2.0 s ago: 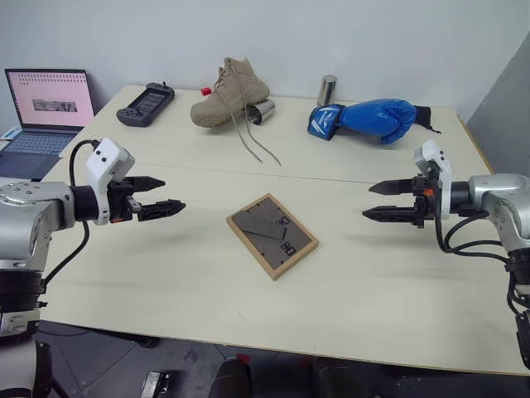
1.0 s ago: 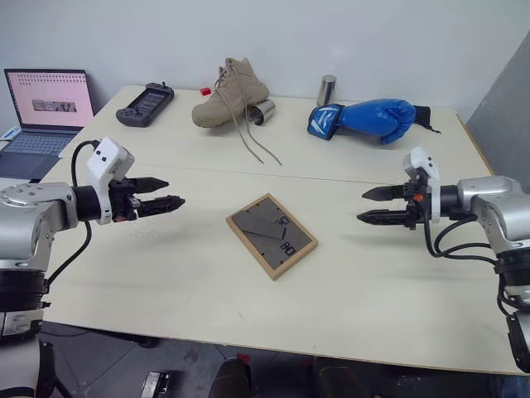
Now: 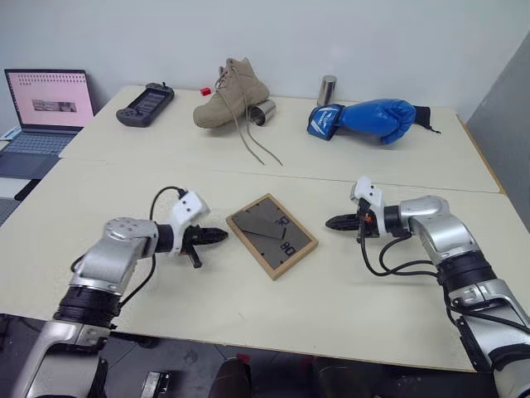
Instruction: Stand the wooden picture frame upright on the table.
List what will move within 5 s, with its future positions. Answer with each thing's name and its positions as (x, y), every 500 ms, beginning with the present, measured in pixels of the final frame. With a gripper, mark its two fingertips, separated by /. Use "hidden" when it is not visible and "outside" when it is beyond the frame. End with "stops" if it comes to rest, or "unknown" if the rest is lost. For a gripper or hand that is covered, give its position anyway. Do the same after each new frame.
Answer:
wooden picture frame: (272, 235) (279, 233) (283, 232) (283, 232) (279, 232) (276, 232) (274, 232) (274, 232) (268, 229) (262, 227) (263, 222)
tan boot: (232, 96) (232, 96) (232, 96) (233, 97) (236, 100) (240, 103) stops
steel cup: (262, 112) (262, 112) (262, 112) (264, 112) (278, 114) (291, 116) (299, 117) stops
left gripper: (229, 235)/(227, 233) (246, 225)/(244, 223) (253, 221)/(252, 219) (251, 220)/(250, 218) (241, 223)/(239, 223) (231, 227)/(228, 227) (234, 228)/(230, 230) (248, 230)/(243, 233) (261, 235)/(253, 237) (265, 237)/(258, 240) (263, 236)/(258, 238)
right gripper: (325, 225)/(326, 223) (316, 249)/(317, 247) (309, 252)/(311, 251) (318, 246)/(320, 244) (319, 243)/(321, 241) (321, 240)/(322, 239) (320, 237)/(321, 235) (312, 238)/(314, 236) (296, 233)/(298, 231) (291, 234)/(293, 232) (290, 231)/(292, 229)

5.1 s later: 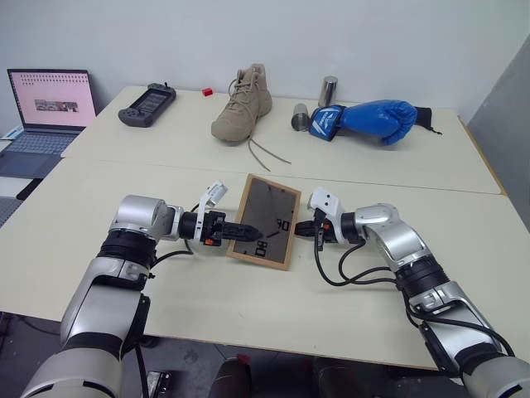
wooden picture frame: (264, 221) (256, 201) (259, 185) (259, 184) (258, 183) (259, 190) (263, 204) (270, 212) (275, 206) (282, 202) (289, 165)
left gripper: (263, 235)/(258, 238) (253, 216)/(249, 218) (258, 203)/(253, 206) (257, 202)/(252, 205) (257, 202)/(252, 205) (258, 205)/(252, 208) (262, 212)/(255, 218) (269, 219)/(262, 225) (268, 211)/(261, 219) (256, 188)/(248, 207) (219, 212)/(210, 210)
right gripper: (291, 230)/(292, 228) (316, 216)/(317, 212) (271, 189)/(281, 167) (271, 197)/(279, 172) (275, 207)/(280, 179) (298, 198)/(301, 197) (305, 176)/(304, 215) (288, 178)/(289, 209) (286, 191)/(289, 206) (294, 188)/(296, 203) (289, 180)/(293, 175)

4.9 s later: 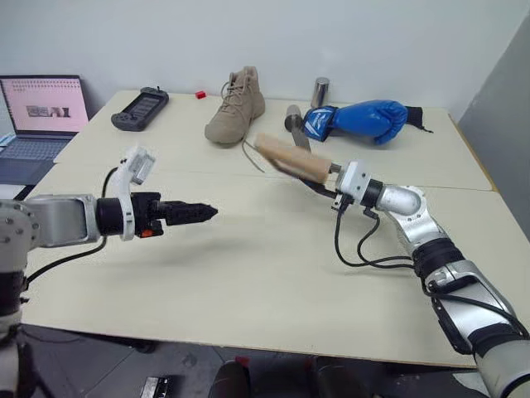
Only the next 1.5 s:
wooden picture frame: (292, 160) (274, 182) (272, 192) (277, 191)
left gripper: (219, 211)/(214, 214) (222, 215)/(198, 193) (231, 223)/(208, 200) (219, 216)/(195, 195)
right gripper: (292, 175)/(296, 169) (277, 202)/(281, 198) (275, 211)/(281, 206) (311, 234)/(320, 214)

